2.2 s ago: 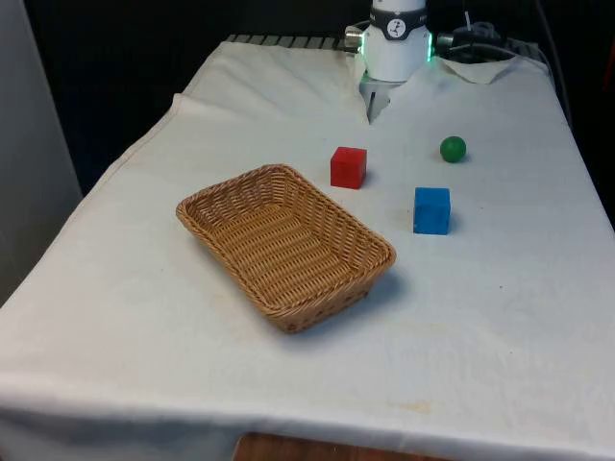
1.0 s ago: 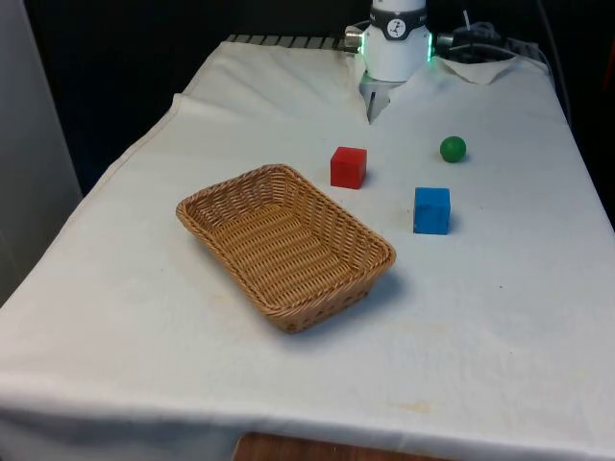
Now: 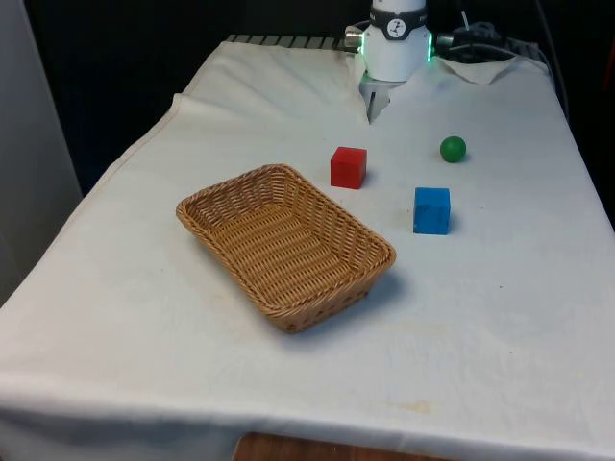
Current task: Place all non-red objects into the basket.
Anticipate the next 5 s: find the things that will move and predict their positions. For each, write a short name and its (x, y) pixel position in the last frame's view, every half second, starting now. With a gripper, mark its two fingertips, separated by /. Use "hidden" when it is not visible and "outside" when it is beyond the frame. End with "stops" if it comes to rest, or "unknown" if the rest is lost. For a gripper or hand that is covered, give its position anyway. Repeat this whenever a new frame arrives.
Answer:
black two-finger gripper: outside outside outside outside outside (422, 96)/(480, 95) (406, 121)/(462, 119) (398, 130)/(453, 129) (405, 132)/(459, 131) (410, 141)/(465, 139) (416, 149)/(470, 147)

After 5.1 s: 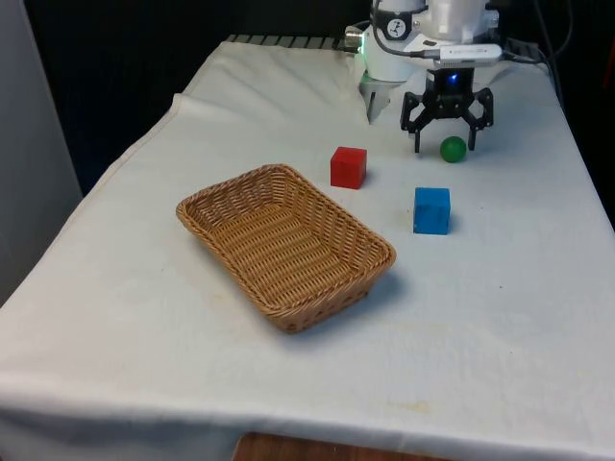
green ball: (453, 149) (453, 149) (453, 149) (453, 149) (451, 149) (447, 149) (441, 148) (444, 126) (446, 105) (439, 99) (430, 97)
black two-finger gripper: (417, 151)/(471, 149) (415, 138)/(471, 135) (414, 142)/(470, 139) (414, 148)/(469, 145) (413, 151)/(468, 148) (417, 152)/(463, 151) (424, 155)/(456, 154) (428, 135)/(459, 133) (429, 116)/(462, 113) (422, 110)/(456, 108) (412, 108)/(448, 105)

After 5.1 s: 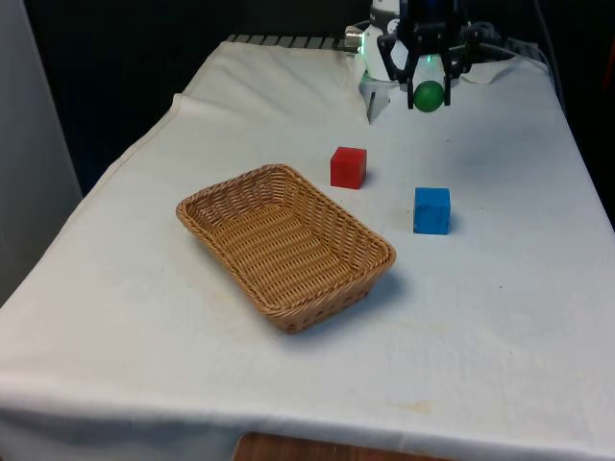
green ball: (429, 96) (407, 112) (377, 129) (341, 147) (308, 158) (275, 174) (255, 193) (262, 217) (283, 236) (313, 237) (313, 233)
black two-finger gripper: (410, 108)/(447, 105) (387, 123)/(426, 121) (357, 141)/(396, 139) (322, 158)/(359, 158) (290, 168)/(326, 169) (257, 182)/(293, 186) (237, 201)/(273, 205) (224, 205)/(276, 211) (218, 196)/(283, 203) (224, 168)/(293, 171) (244, 140)/(315, 139)

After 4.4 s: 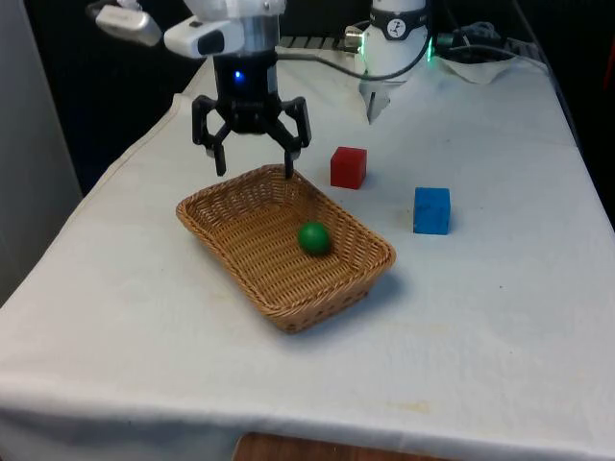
black two-finger gripper: (221, 174)/(289, 178) (236, 143)/(307, 142) (272, 128)/(344, 124) (309, 121)/(381, 115) (345, 124)/(417, 118) (381, 128)/(453, 121) (402, 137)/(473, 130) (400, 153)/(470, 149) (399, 169)/(466, 167) (398, 186)/(466, 186) (399, 202)/(465, 203)

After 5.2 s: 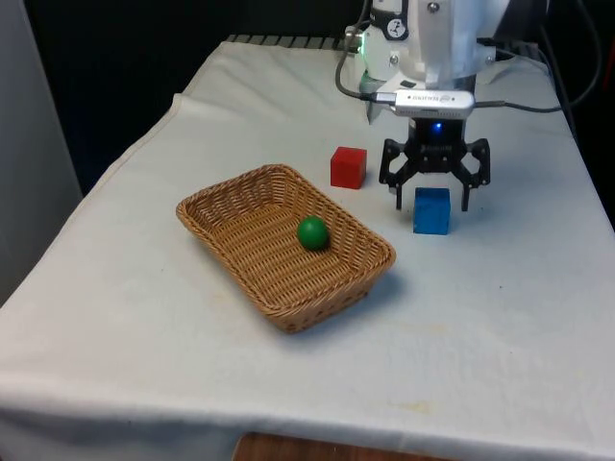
blue cube: (431, 210) (431, 210) (431, 210) (431, 210) (427, 198) (420, 178) (407, 164) (373, 179) (341, 191) (320, 211) (309, 230)
black two-finger gripper: (399, 208)/(464, 209) (397, 210)/(462, 212) (405, 213)/(457, 215) (411, 216)/(452, 217) (406, 204)/(448, 205) (398, 184)/(441, 184) (384, 171)/(430, 170) (350, 184)/(396, 185) (318, 195)/(364, 197) (297, 215)/(342, 218) (286, 234)/(332, 238)

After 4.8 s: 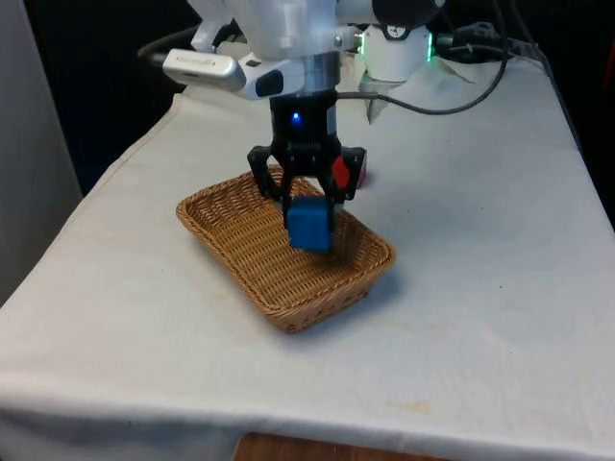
blue cube: (309, 223) (308, 242) (308, 254) stops
black two-finger gripper: (286, 227)/(332, 230) (285, 245)/(332, 249) (274, 238)/(345, 242) (288, 206)/(362, 206) (303, 173)/(379, 171) (323, 145)/(400, 138) (348, 119)/(425, 107) (369, 98)/(445, 86) (388, 82)/(462, 71) (406, 65)/(480, 56) (406, 60)/(479, 53)

